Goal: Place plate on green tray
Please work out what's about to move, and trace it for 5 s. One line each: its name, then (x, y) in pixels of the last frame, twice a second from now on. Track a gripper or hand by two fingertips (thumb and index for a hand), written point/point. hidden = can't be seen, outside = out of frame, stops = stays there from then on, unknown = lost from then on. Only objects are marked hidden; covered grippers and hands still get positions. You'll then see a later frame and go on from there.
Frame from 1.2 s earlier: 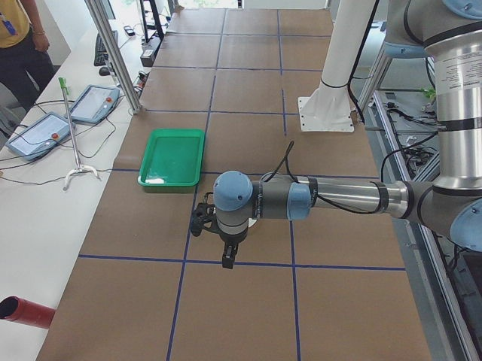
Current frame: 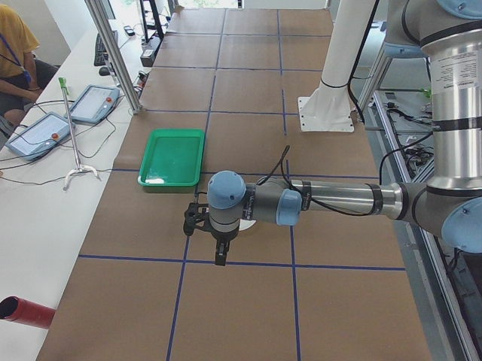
white plate with yellow utensil: (237, 211) (237, 211) (237, 211) (237, 211) (237, 211) (238, 206) (240, 197) (234, 184) (210, 164) (187, 144) (169, 143)
black robot gripper: (217, 264)/(224, 265) (223, 258)/(229, 258) (229, 252)/(235, 252) (231, 248)/(237, 248) (231, 244)/(238, 244) (233, 238)/(238, 238) (234, 229)/(240, 229) (226, 216)/(232, 216) (200, 195)/(206, 195) (174, 174)/(179, 174) (156, 166)/(161, 166)
human hand on the left: (35, 93)/(39, 99) (27, 88)/(31, 94) (18, 83)/(22, 89) outside outside outside outside outside outside (26, 106)/(29, 111) (24, 105)/(29, 110)
human hand on the right: (33, 87)/(36, 92) (35, 75)/(39, 79) (37, 63)/(41, 66) (39, 60)/(44, 63) (41, 59)/(47, 62) (43, 59)/(49, 61) (43, 59)/(49, 60) (46, 59)/(52, 60) (52, 61)/(57, 62) (58, 62)/(63, 65) (57, 62)/(63, 64)

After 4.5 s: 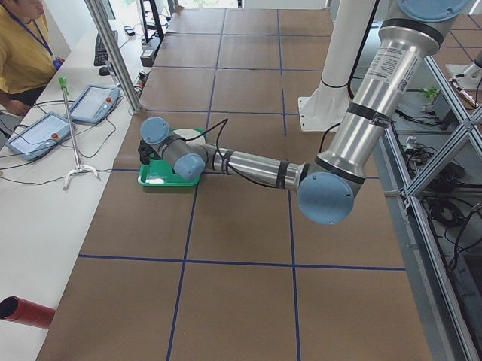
white plate with yellow utensil: (185, 143) (168, 143) (168, 148) (168, 154) stops
black robot gripper: (172, 173)/(178, 173) (155, 166)/(160, 166) (158, 167)/(163, 167) (162, 170)/(167, 170) (164, 185)/(170, 185) (166, 203)/(172, 203) (170, 223)/(176, 223) (193, 251)/(199, 252) (199, 262)/(205, 263) (202, 269)/(208, 269) (201, 270)/(208, 270)
human hand on the left: (26, 106)/(29, 111) (24, 105)/(29, 110) (21, 103)/(26, 108) (18, 102)/(22, 107) (20, 104)/(23, 110) (22, 108)/(25, 113) (25, 111)/(27, 116) (26, 109)/(29, 113) (36, 96)/(39, 99) (47, 79)/(52, 82) (40, 68)/(42, 70)
human hand on the right: (59, 62)/(63, 65) (57, 62)/(63, 64) (56, 62)/(62, 64) (55, 62)/(61, 64) (56, 63)/(61, 64) (57, 64)/(62, 65) (58, 65)/(62, 66) (57, 65)/(62, 67) (55, 67)/(59, 69) (52, 68)/(57, 72) (40, 62)/(42, 66)

